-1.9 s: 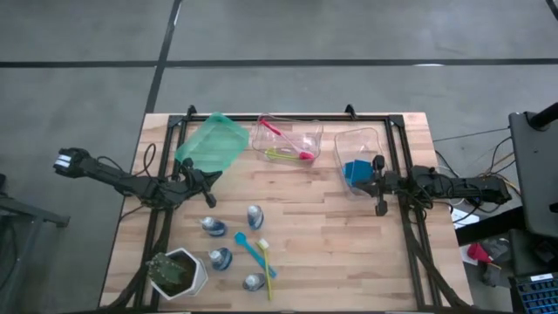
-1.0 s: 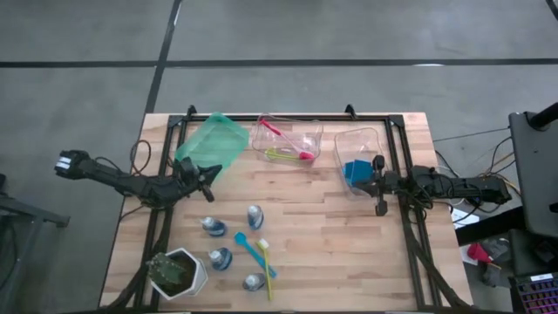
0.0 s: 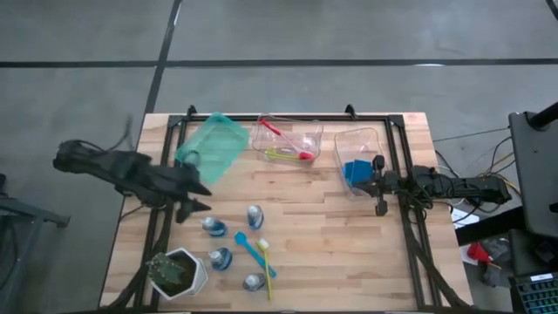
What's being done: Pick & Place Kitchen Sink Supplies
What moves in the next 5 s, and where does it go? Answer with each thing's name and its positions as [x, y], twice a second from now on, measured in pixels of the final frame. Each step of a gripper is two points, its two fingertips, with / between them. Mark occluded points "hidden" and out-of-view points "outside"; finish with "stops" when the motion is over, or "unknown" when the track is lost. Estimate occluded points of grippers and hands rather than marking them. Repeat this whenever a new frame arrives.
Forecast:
blue dish soap bottle: [214, 227] [214, 227] [214, 227] [214, 227] [216, 229] [218, 229] [218, 213] [216, 181] [212, 154] [213, 138] [215, 132]
robot's left gripper: [213, 195]/[213, 209] [211, 214]/[212, 227] [213, 217]/[214, 231] [211, 218]/[212, 231] [213, 221]/[213, 229] [214, 218]/[215, 225] [211, 206]/[213, 214] [210, 176]/[214, 183] [204, 149]/[209, 155] [205, 129]/[211, 134] [208, 120]/[214, 124]

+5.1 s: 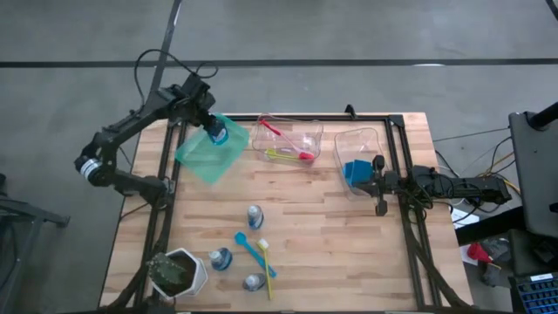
robot's left gripper: [209, 121]/[214, 124] [210, 120]/[215, 123] [208, 120]/[215, 124] [206, 118]/[216, 123] [204, 111]/[213, 117] [224, 138]/[230, 145] [242, 172]/[249, 181] [253, 191]/[261, 200] [251, 197]/[259, 206] [252, 206]/[260, 215] [253, 207]/[261, 216]

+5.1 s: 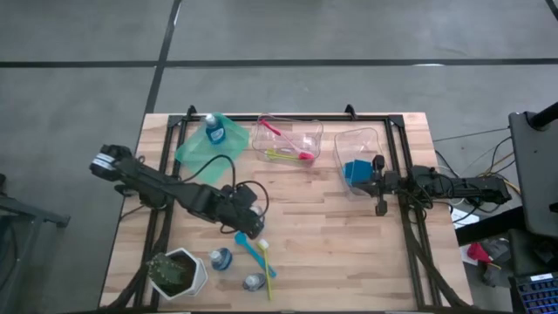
blue dish soap bottle: [255, 217] [255, 213] [255, 208] [248, 192] [237, 167] [227, 142] [225, 135] [228, 139] stops
robot's left gripper: [253, 207]/[261, 216] [255, 208]/[259, 213] [256, 203]/[260, 209] [247, 175]/[252, 182] [231, 138]/[237, 142] [217, 118]/[224, 122] [222, 120]/[228, 123] [225, 125]/[232, 128] [225, 128]/[232, 131] [224, 127]/[233, 131] [224, 120]/[236, 125]

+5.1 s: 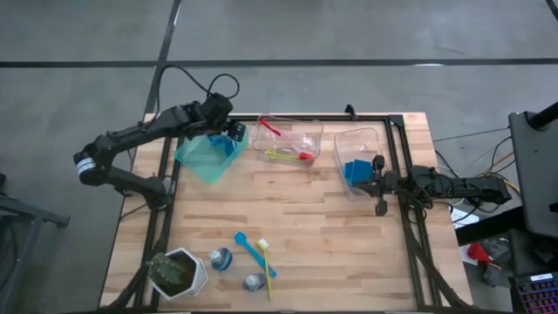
robot's left gripper: [225, 120]/[237, 125] [235, 136]/[243, 145] [245, 182]/[247, 196] [246, 224]/[246, 239] [258, 253]/[256, 271] [259, 261]/[259, 280] [258, 271]/[259, 290] [256, 274]/[257, 293] [253, 274]/[255, 292] [254, 272]/[256, 288] [254, 275]/[256, 286]

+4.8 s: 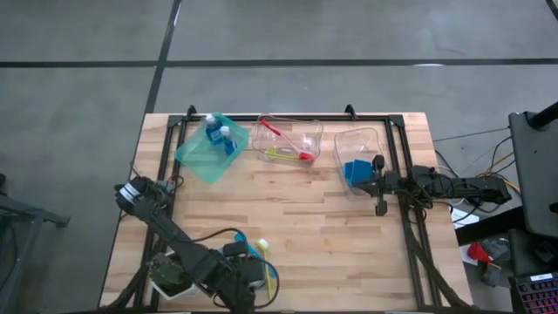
blue dish soap bottle: [254, 282] [254, 282] [254, 269] [247, 243] [229, 196] [215, 165] [208, 151] [207, 150] [203, 148] [199, 147] [198, 146]
robot's left gripper: [254, 272]/[257, 287] [254, 275]/[255, 285] [254, 265]/[255, 275] [247, 232]/[248, 243] [222, 184]/[225, 193] [208, 150]/[213, 158] [204, 137]/[211, 143] [204, 139]/[211, 144] [199, 136]/[206, 139] [194, 135]/[201, 138] [192, 135]/[199, 137]

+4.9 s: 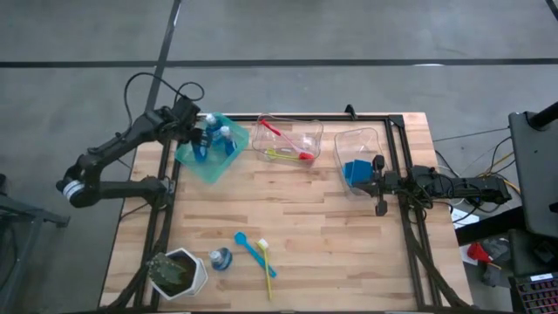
robot's left gripper: [192, 135]/[199, 137] [192, 135]/[199, 136] [191, 136]/[200, 137] [190, 133]/[199, 134] [188, 125]/[197, 127] [189, 127]/[201, 130] [198, 139]/[206, 144] [205, 154]/[210, 160] [223, 165]/[223, 174] [231, 192]/[231, 202] [235, 213]/[236, 224]

